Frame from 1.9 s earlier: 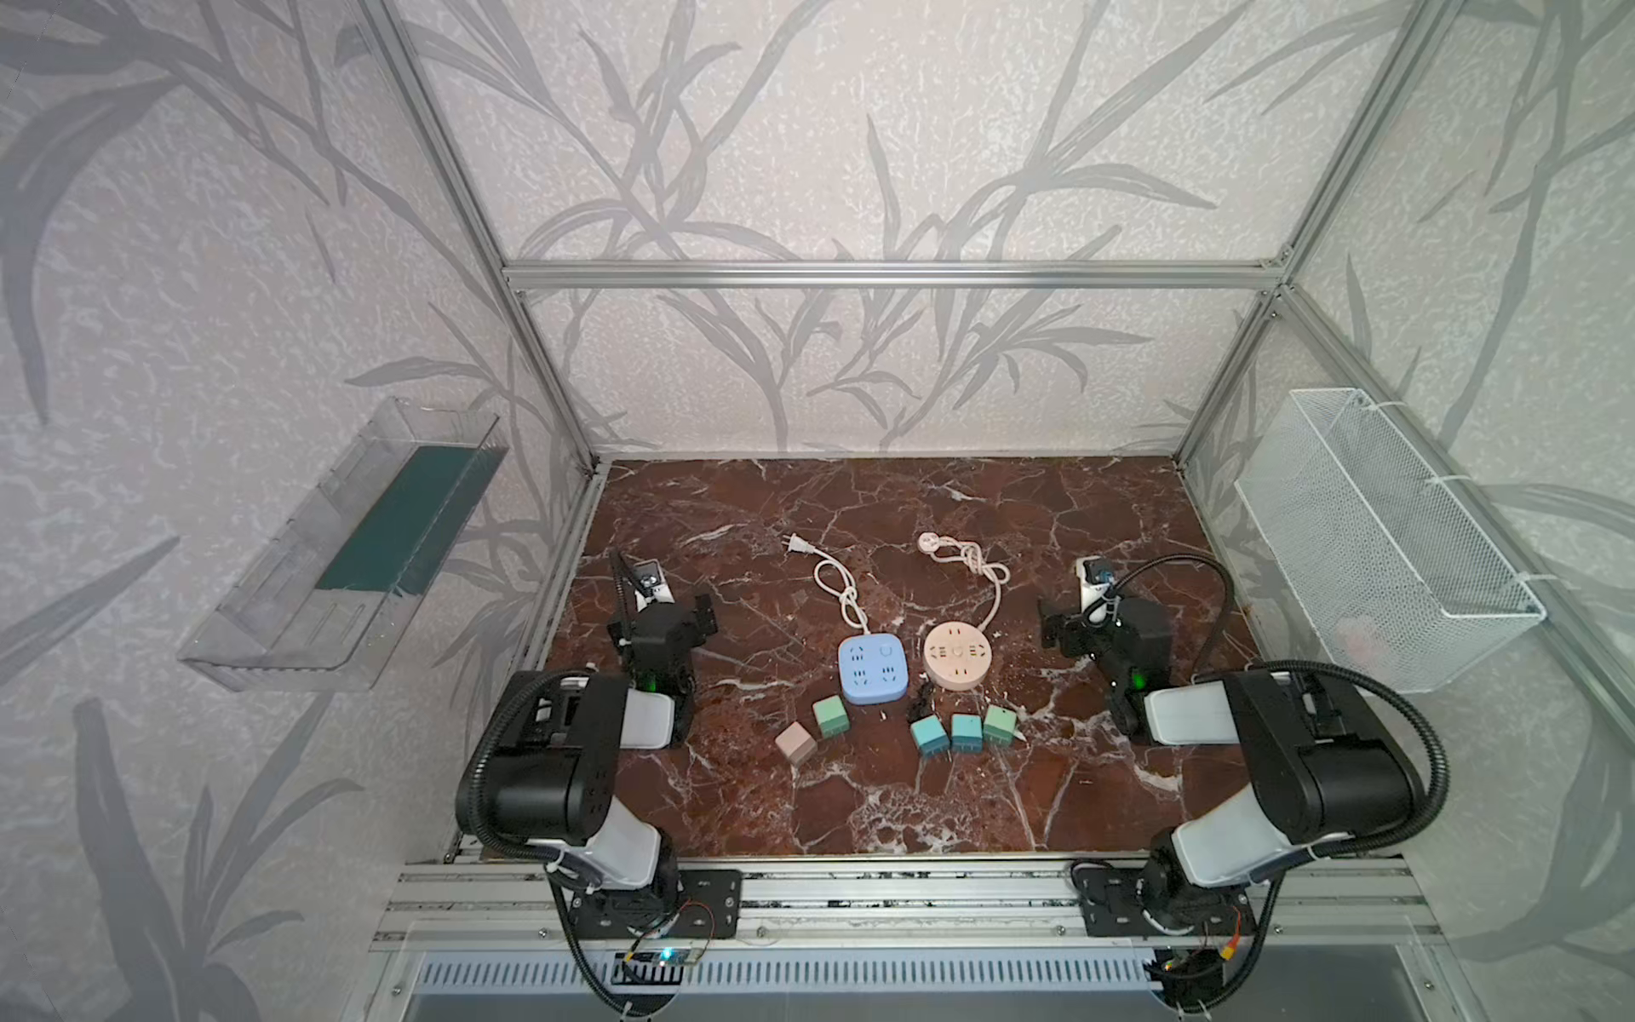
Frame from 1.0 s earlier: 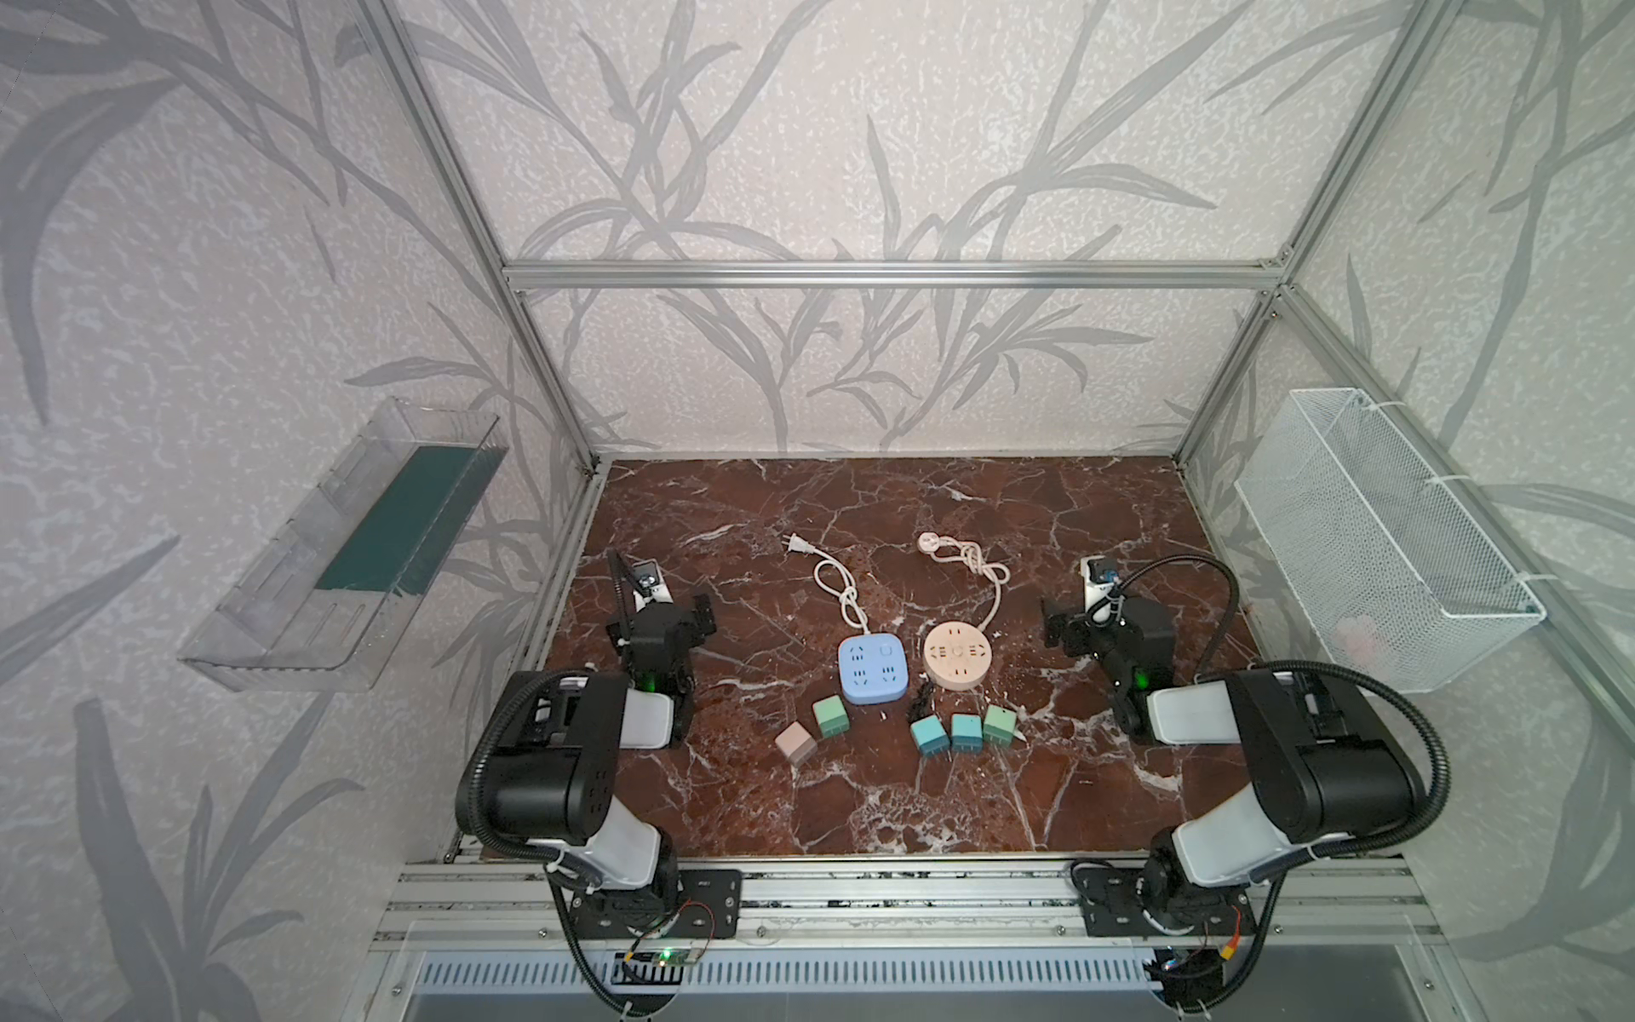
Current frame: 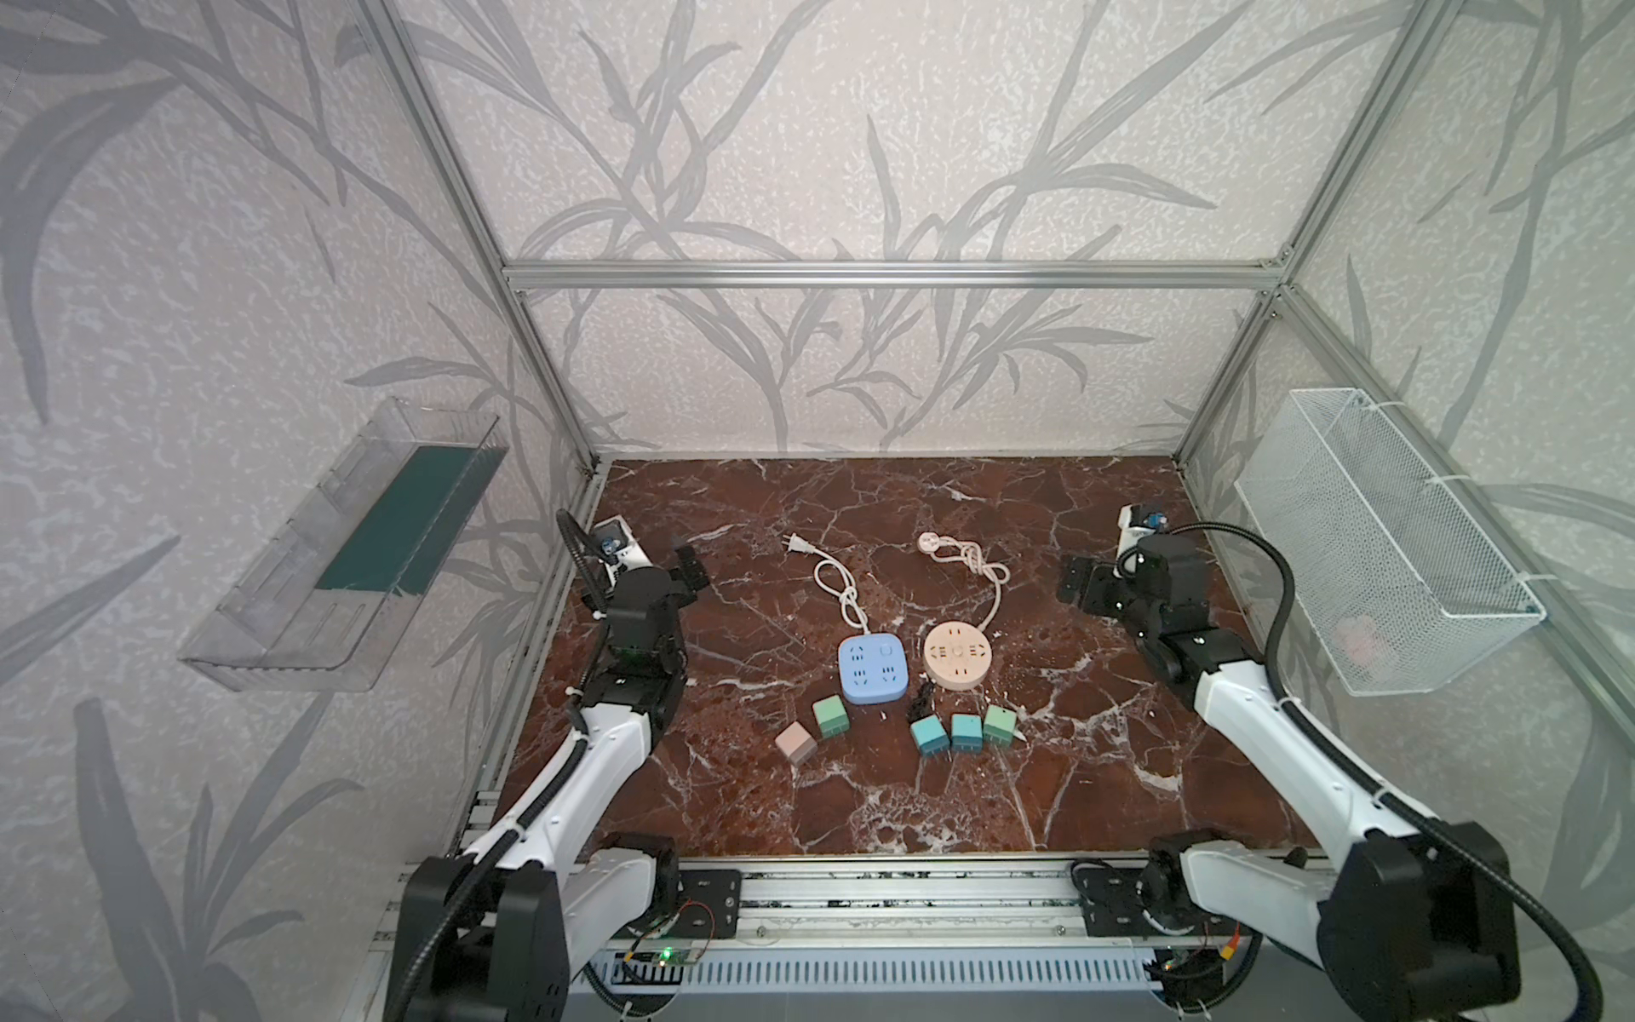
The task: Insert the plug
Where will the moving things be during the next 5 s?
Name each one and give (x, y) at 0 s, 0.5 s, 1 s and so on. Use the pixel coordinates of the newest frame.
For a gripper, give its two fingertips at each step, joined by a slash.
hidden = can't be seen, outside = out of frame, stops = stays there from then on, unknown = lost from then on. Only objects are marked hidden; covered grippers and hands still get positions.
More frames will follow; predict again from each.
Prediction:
light green plug cube: (999, 726) (999, 726) (999, 726) (999, 726) (999, 726) (999, 726) hidden hidden (984, 685) (953, 690) (938, 687)
robot's left gripper: (610, 565)/(676, 538) (732, 593)/(793, 578) (757, 636)/(817, 622) (781, 641)/(840, 632) (789, 642)/(848, 634) (791, 642)/(849, 634) (793, 644)/(852, 637) (801, 649)/(858, 645) (869, 656)/(912, 658) (904, 670)/(936, 667) (919, 682)/(943, 679)
robot's right gripper: (1060, 559)/(1124, 570) (1029, 649)/(1075, 655) (999, 691)/(1034, 699) (992, 706)/(1021, 712) (987, 715)/(1018, 723) (994, 719)/(1026, 725) (998, 734)/(1031, 739) (1004, 739)/(1032, 741) (969, 702)/(991, 691) (943, 709)/(962, 692) (929, 705)/(949, 686)

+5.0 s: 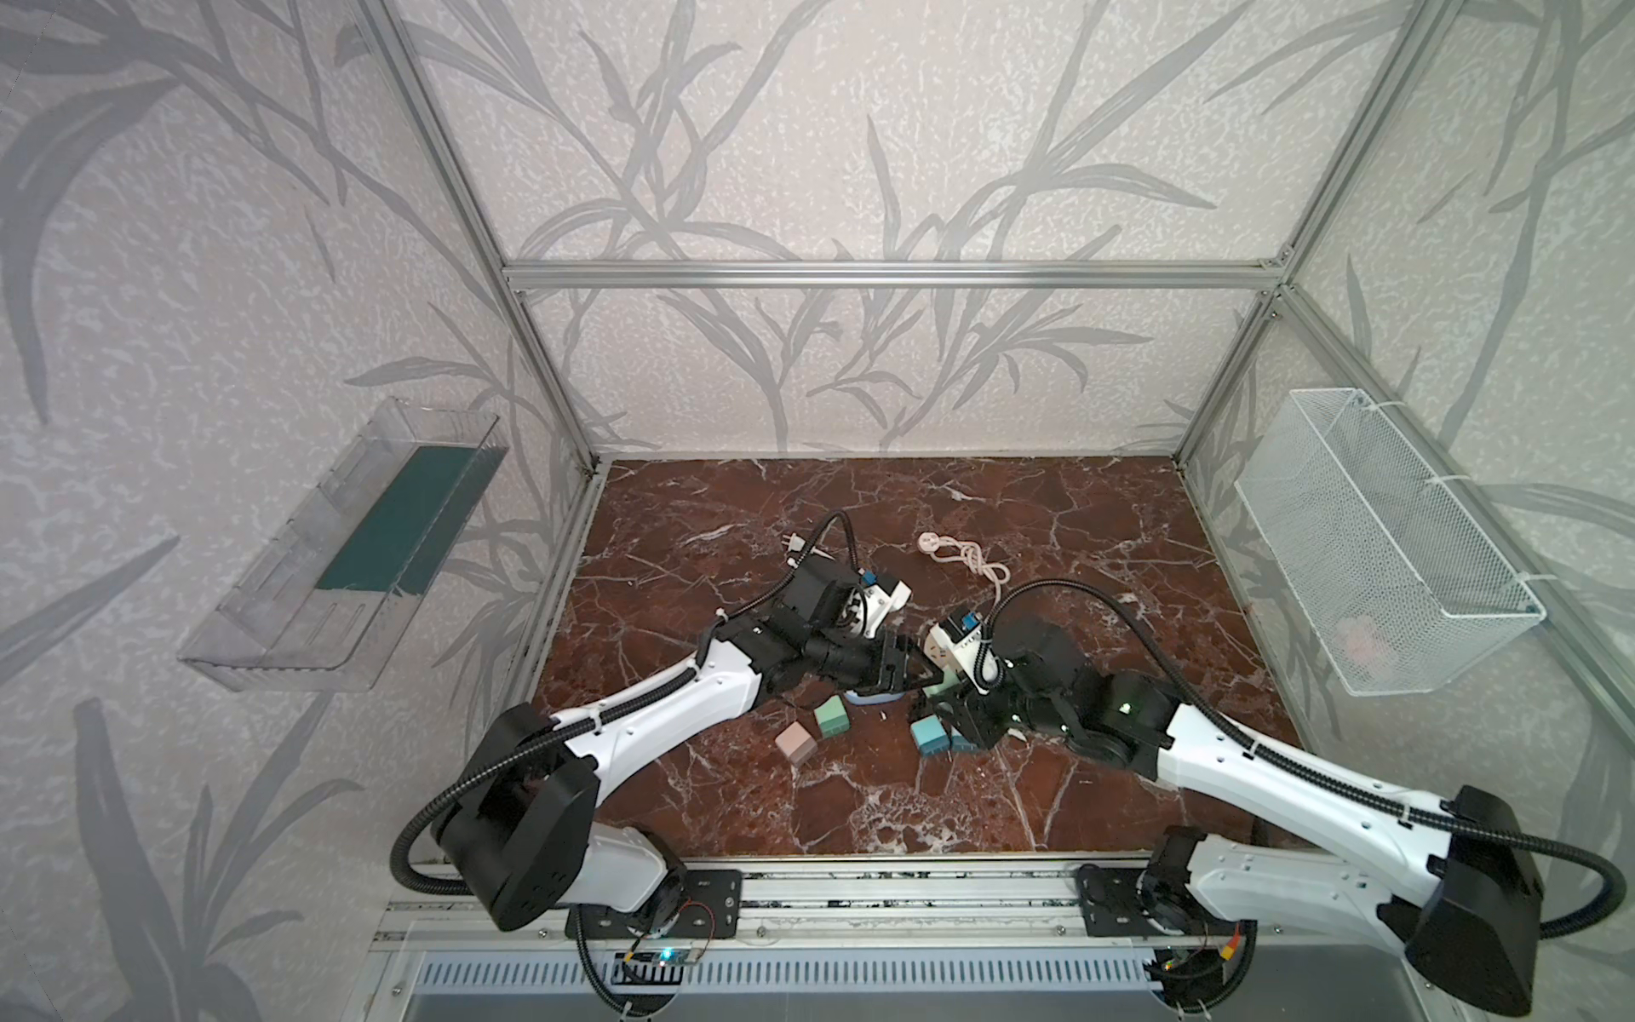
light green plug cube: (938, 687) (938, 687) (937, 684) (929, 680) (924, 680) (921, 680) (912, 680) (908, 664) (906, 648) (905, 632) (904, 615)
robot's left gripper: (920, 682)/(943, 679) (923, 683)/(944, 681) (931, 678)/(945, 676) (934, 676)/(944, 675) (930, 681)/(940, 681) (926, 682)/(936, 683) (916, 686)/(927, 688) (896, 655)/(929, 661) (828, 627)/(858, 620) (853, 598)/(876, 593) (873, 600)/(894, 600)
robot's right gripper: (929, 705)/(949, 686) (930, 699)/(950, 681) (926, 696)/(946, 677) (923, 694)/(943, 676) (906, 698)/(939, 668) (912, 696)/(939, 673) (909, 700)/(930, 682) (896, 687)/(917, 673) (907, 617)/(931, 619) (908, 597)/(930, 610) (895, 601)/(914, 620)

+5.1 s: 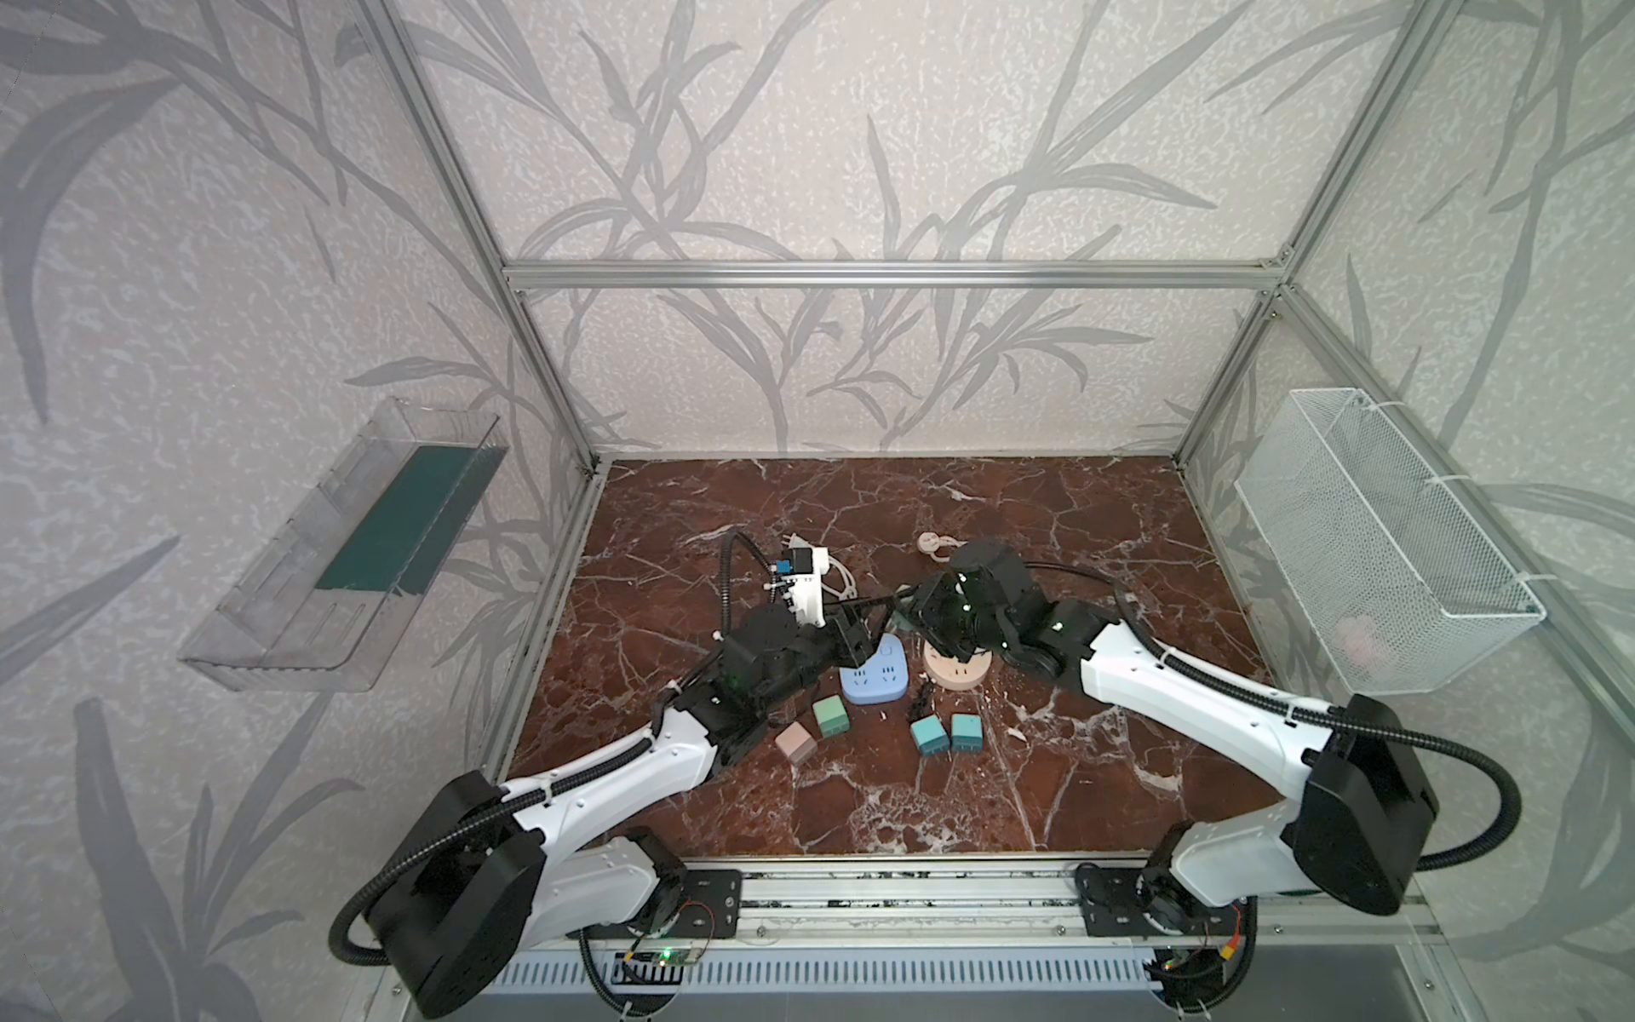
light green plug cube: (904, 613) (902, 611) (897, 603) (894, 608) (899, 601) (903, 594) (913, 628) (927, 652) stops
robot's left gripper: (874, 602)/(894, 602) (875, 612)/(894, 613) (882, 617)/(900, 618) (887, 619)/(899, 621) (887, 622)/(898, 625) (893, 604)/(902, 611) (908, 640)/(916, 649) (919, 659)/(927, 670) stops
robot's right gripper: (894, 600)/(911, 618) (887, 597)/(904, 617) (880, 597)/(896, 616) (878, 606)/(894, 625) (875, 609)/(892, 630) (932, 592)/(940, 627) (953, 604)/(958, 642) (950, 621)/(956, 655) (935, 631)/(942, 665) (921, 643)/(926, 675) (918, 642)/(921, 668)

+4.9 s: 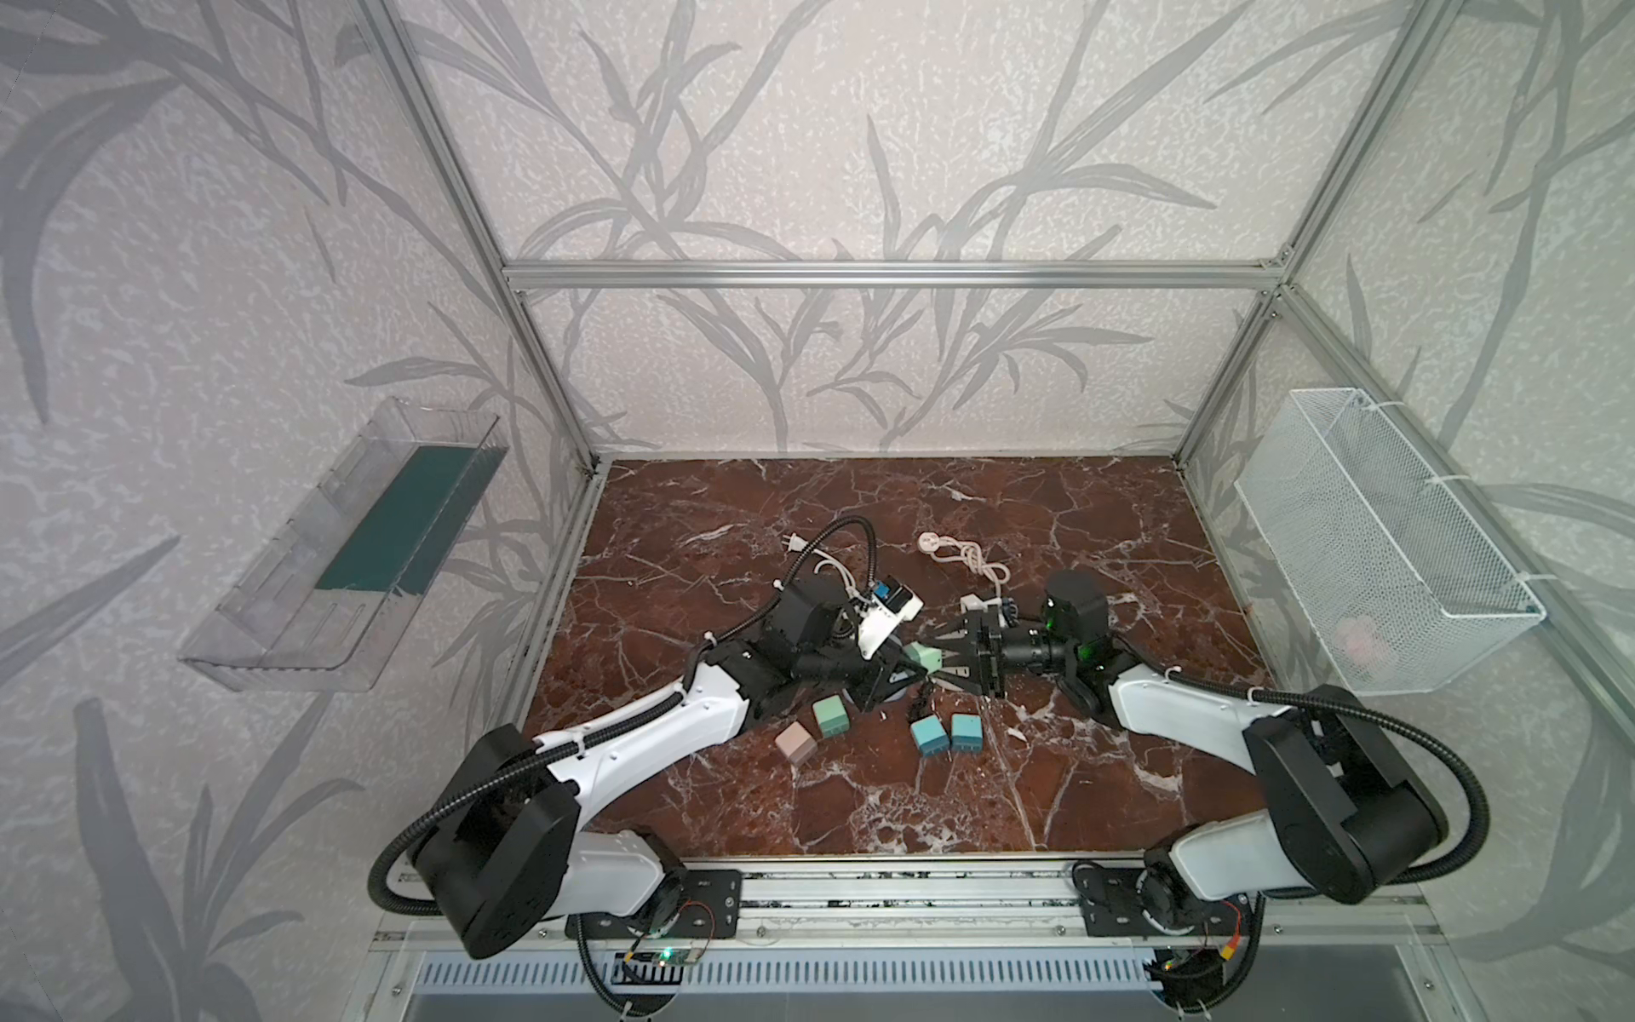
light green plug cube: (925, 657) (938, 639) (973, 591) (973, 598) hidden hidden hidden hidden hidden hidden hidden
robot's left gripper: (918, 664)/(926, 675) (863, 608)/(917, 640) (823, 591)/(875, 596) (837, 618)/(888, 619) stops
robot's right gripper: (918, 643)/(922, 668) (934, 625)/(941, 648) (966, 580)/(989, 588) (963, 594)/(990, 595) (951, 604)/(977, 604) (943, 610)/(969, 608) stops

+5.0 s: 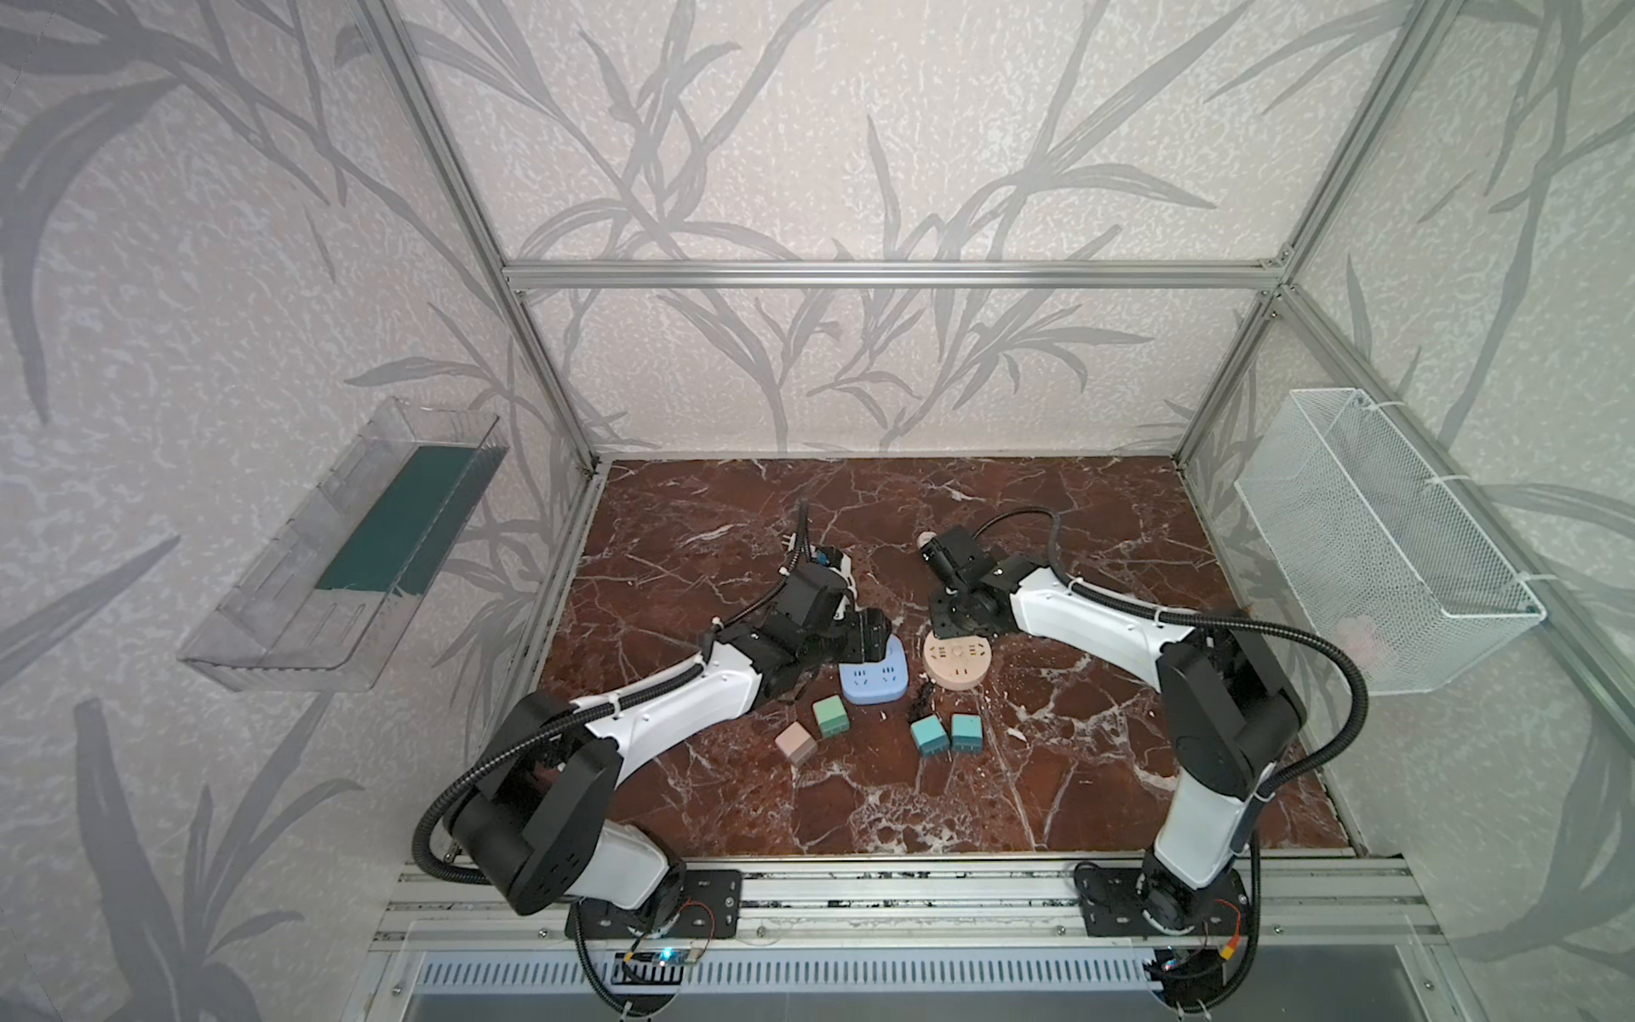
robot's right gripper: (939, 620)/(965, 618) (940, 620)/(966, 619) (942, 623)/(968, 622) (941, 625)/(967, 623) (937, 624)/(963, 623) (933, 618)/(958, 617) (951, 618)/(977, 616) (962, 605)/(988, 605) (962, 609)/(988, 611) (961, 611)/(988, 613) (962, 590)/(999, 591)

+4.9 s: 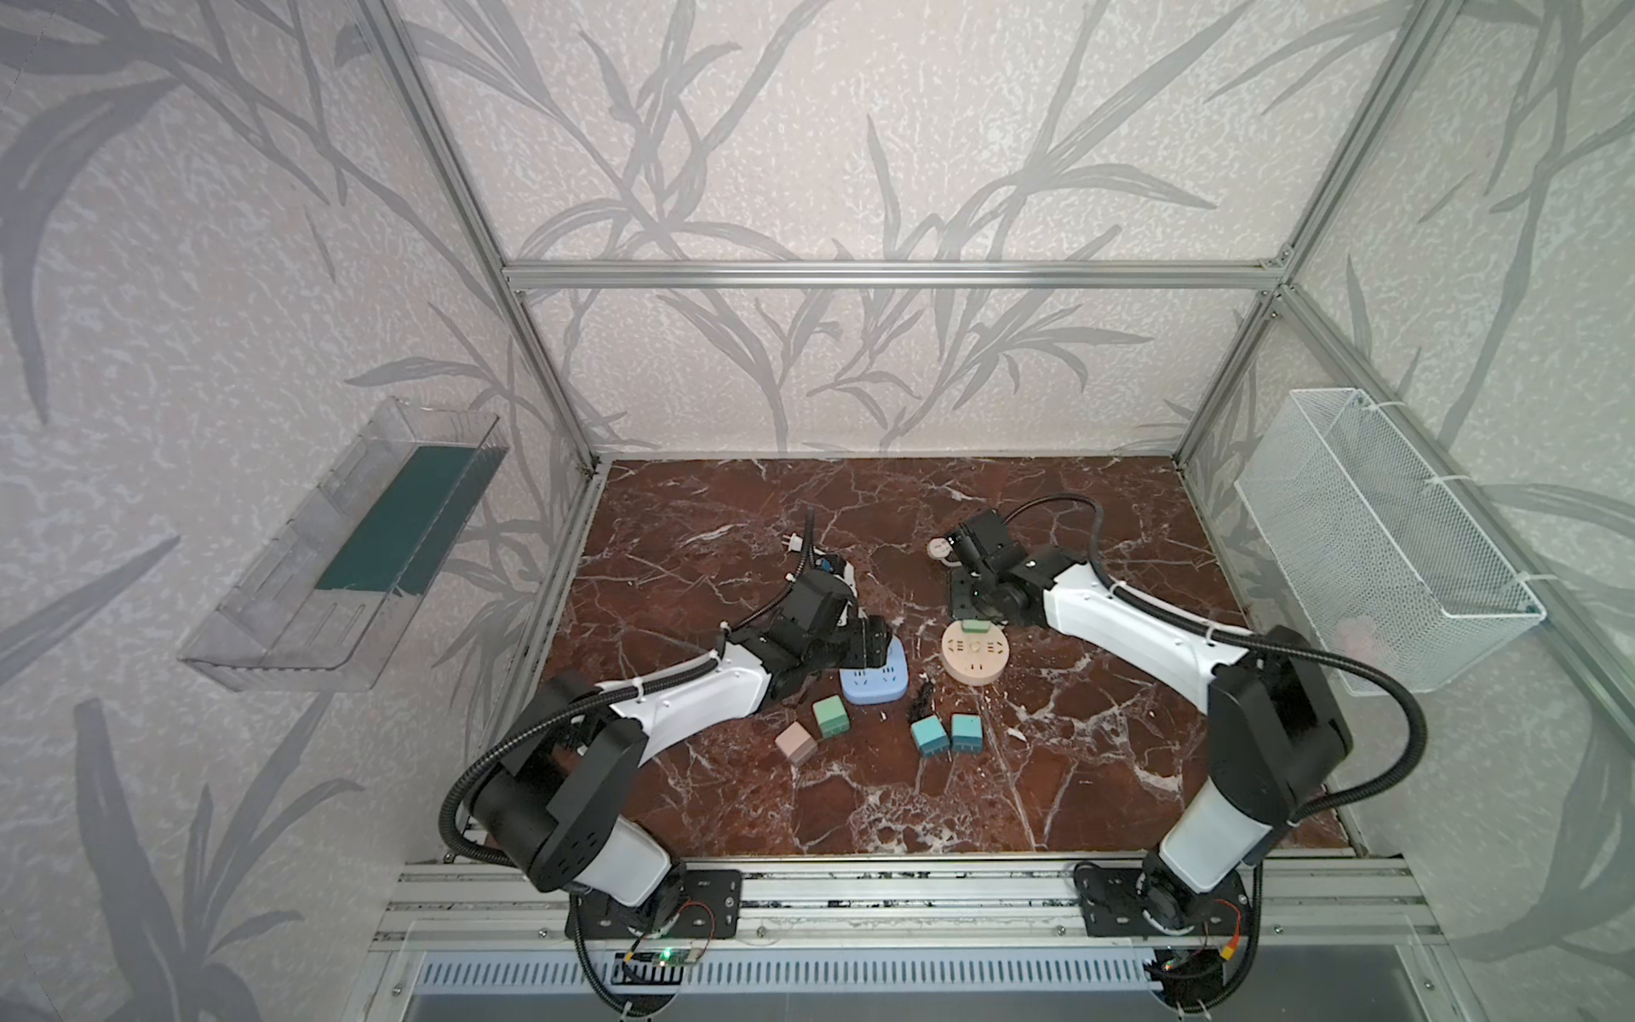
teal plug cube: (966, 731) (966, 731) (966, 731) hidden hidden hidden (949, 706) (941, 699) (934, 704) (924, 694) (922, 690)
robot's left gripper: (841, 633)/(890, 634) (840, 637)/(889, 638) (842, 639)/(891, 640) (842, 639)/(891, 639) (843, 637)/(892, 637) (860, 646)/(903, 647) (898, 672)/(925, 673) (895, 692)/(924, 692) (907, 692)/(935, 691) (922, 699)/(941, 698) (930, 697)/(940, 696)
robot's right gripper: (955, 596)/(997, 597) (965, 687)/(1001, 683) (951, 728)/(985, 723) (950, 737)/(984, 731) (954, 744)/(983, 738) (964, 748)/(990, 739) (938, 722)/(959, 708) (934, 721)/(954, 704) (924, 725)/(943, 706) (919, 716)/(938, 695) (923, 713)/(943, 691)

